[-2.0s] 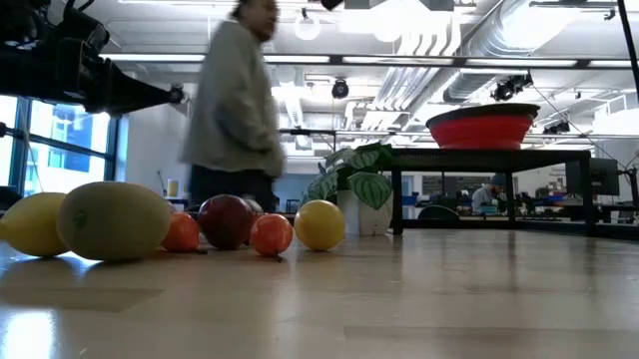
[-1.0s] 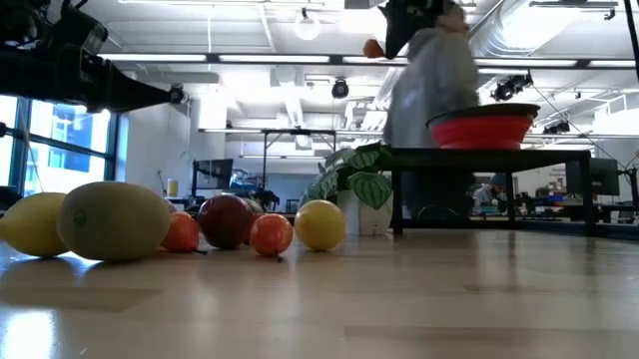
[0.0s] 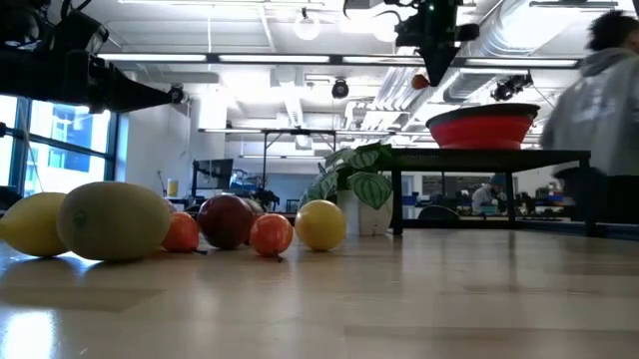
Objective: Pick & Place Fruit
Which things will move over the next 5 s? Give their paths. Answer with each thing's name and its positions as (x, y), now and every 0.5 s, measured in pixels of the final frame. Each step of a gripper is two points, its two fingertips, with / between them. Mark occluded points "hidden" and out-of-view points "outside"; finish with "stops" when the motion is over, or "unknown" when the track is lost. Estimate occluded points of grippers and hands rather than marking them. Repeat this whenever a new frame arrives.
robot's right gripper: (439, 86)/(439, 86) (451, 97)/(452, 97) (472, 121)/(473, 121) (483, 135)/(483, 135) (483, 138)/(485, 137) (481, 134)/(491, 130) (465, 94)/(468, 93) (394, 55)/(394, 55) (339, 76)/(339, 76) (334, 77)/(334, 77) (325, 59)/(325, 59)

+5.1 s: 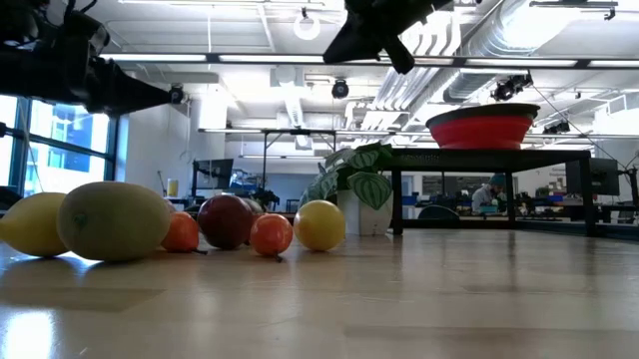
robot's left gripper: (171, 99)/(171, 97) (164, 78)/(162, 76) (168, 90)/(168, 89) (176, 104)/(176, 104) (189, 98)/(189, 98) (144, 150)/(144, 150) (97, 161)/(97, 161) (72, 167)/(86, 163) (87, 175)/(118, 167) (92, 192)/(126, 186) (97, 217)/(131, 215)
robot's right gripper: (325, 59)/(325, 59) (325, 60)/(325, 60) (325, 61)/(325, 61) (326, 63)/(326, 63) (327, 65)/(327, 65) (328, 66)/(328, 67) (332, 75)/(332, 75) (332, 75)/(332, 75) (335, 80)/(335, 80) stops

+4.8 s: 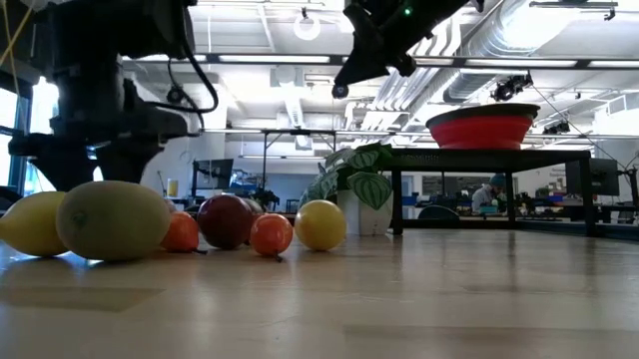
reddish apple: (158, 218) (171, 218) stops
robot's left gripper: (91, 213)/(125, 212) (107, 218)/(141, 215) (93, 236)/(129, 238) (97, 236)/(117, 237) (100, 236)/(112, 237) (99, 236)/(110, 237) (99, 236)/(110, 237) (99, 236)/(110, 237) (94, 220)/(104, 223) (112, 166)/(120, 170) (186, 126)/(192, 127)
robot's right gripper: (337, 83)/(337, 83) (339, 86)/(339, 87) (339, 87)/(339, 87) (339, 87)/(339, 87) (339, 87)/(339, 87) (339, 87)/(339, 87) (339, 87)/(339, 87) (339, 87)/(339, 87) (347, 98)/(347, 98) (364, 113)/(364, 113) (399, 44)/(399, 45)

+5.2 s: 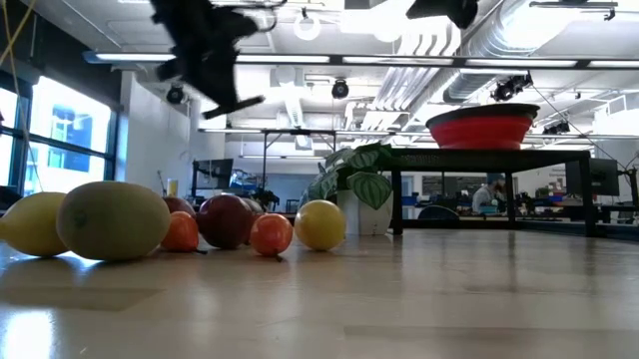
black marker: (234, 108) (306, 24) (308, 18) (298, 21) (291, 16) (286, 6) (286, 6) (300, 13) stops
robot's left gripper: (231, 108)/(236, 106) (304, 31)/(307, 25) (308, 23)/(311, 18) (298, 31)/(297, 26) (295, 14)/(292, 8) (293, 3)/outside (293, 3)/outside (307, 11)/(304, 5) stops
robot's right gripper: (407, 16)/(407, 17) outside outside (330, 19)/(330, 20) outside outside outside outside outside stops

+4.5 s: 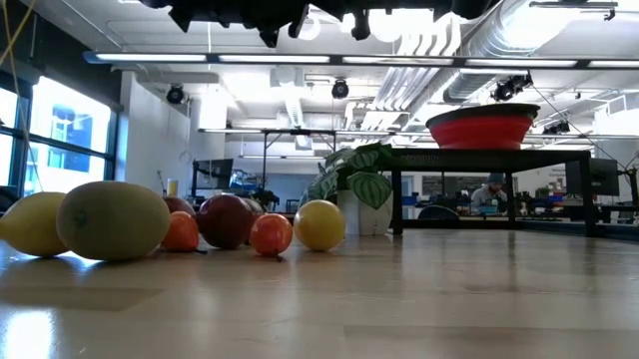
black marker: (300, 13) (300, 13) (300, 13) (300, 14) (315, 25) (350, 37) (378, 59) (397, 88) (416, 118) (430, 134) (436, 146)
robot's left gripper: (307, 11)/(304, 5) (306, 11)/(304, 5) (308, 17)/(304, 5) (309, 21)/(302, 1) outside (252, 43)/(244, 25) stops
robot's right gripper: outside outside outside outside (305, 16)/(309, 21) (342, 17)/(347, 21) (362, 67)/(367, 69) (393, 114)/(398, 115) (405, 127)/(410, 127) (417, 142)/(423, 141) (425, 154)/(430, 152)

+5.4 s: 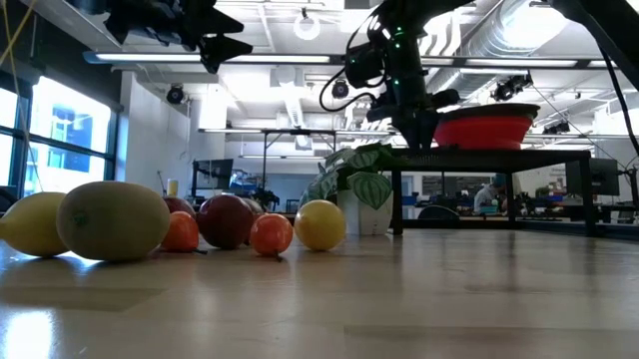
robot's right gripper: (423, 155)/(431, 152) (421, 155)/(431, 152) (407, 138)/(413, 136) (380, 116)/(380, 115) (356, 100)/(356, 100) (310, 104)/(310, 104) (305, 99)/(305, 99) (321, 62)/(321, 62) (355, 60)/(355, 60) (377, 25)/(377, 25) (374, 13)/(374, 13)

